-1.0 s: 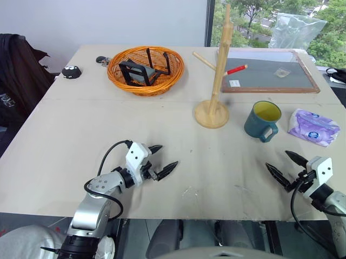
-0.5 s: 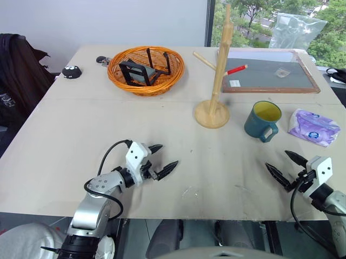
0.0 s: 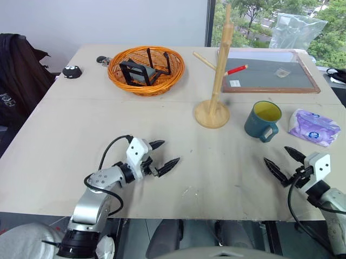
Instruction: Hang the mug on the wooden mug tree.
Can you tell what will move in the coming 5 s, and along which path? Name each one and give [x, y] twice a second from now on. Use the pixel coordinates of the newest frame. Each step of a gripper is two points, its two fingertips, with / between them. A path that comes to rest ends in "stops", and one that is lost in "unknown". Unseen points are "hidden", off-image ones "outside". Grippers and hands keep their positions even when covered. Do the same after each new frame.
teal mug with yellow interior: [263, 121] [263, 120] [262, 119] [260, 118] [258, 119] [258, 118] [258, 104] [263, 90] [253, 84] [242, 83] [240, 85]
left gripper: [165, 141]/[180, 158] [179, 132]/[190, 154] [192, 125]/[201, 154] [194, 124]/[202, 154] [192, 123]/[199, 153] [190, 120]/[199, 149] [191, 105]/[205, 134] [181, 101]/[203, 125] [176, 103]/[200, 125] stops
right gripper: [284, 146]/[263, 158] [285, 139]/[263, 145] [289, 134]/[266, 135] [283, 128]/[267, 128] [280, 123]/[271, 124] [277, 116]/[273, 117] [272, 92]/[269, 97] [275, 77]/[273, 83] [261, 69]/[261, 74] [250, 66]/[249, 71] [246, 69]/[245, 74]

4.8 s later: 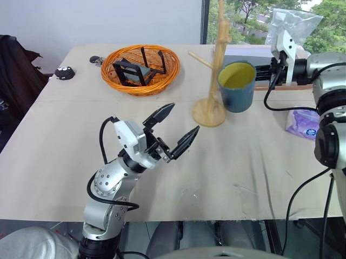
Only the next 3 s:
teal mug with yellow interior: [237, 86] [245, 83] [240, 82] [231, 83] [231, 90] [233, 95] [235, 96]
wooden mug tree: [215, 72] [215, 72] [215, 72] [217, 73] [219, 75] stops
left gripper: [175, 103]/[200, 126] [174, 102]/[199, 125] [173, 101]/[198, 123] [171, 101]/[196, 122] [171, 99]/[198, 119] [174, 101]/[199, 121] [172, 112]/[196, 131]
right gripper: [243, 70]/[242, 76] [250, 67]/[250, 72] [245, 67]/[245, 72] [236, 68]/[236, 73] [235, 66]/[233, 77] [255, 56]/[249, 75] [291, 58]/[280, 79]

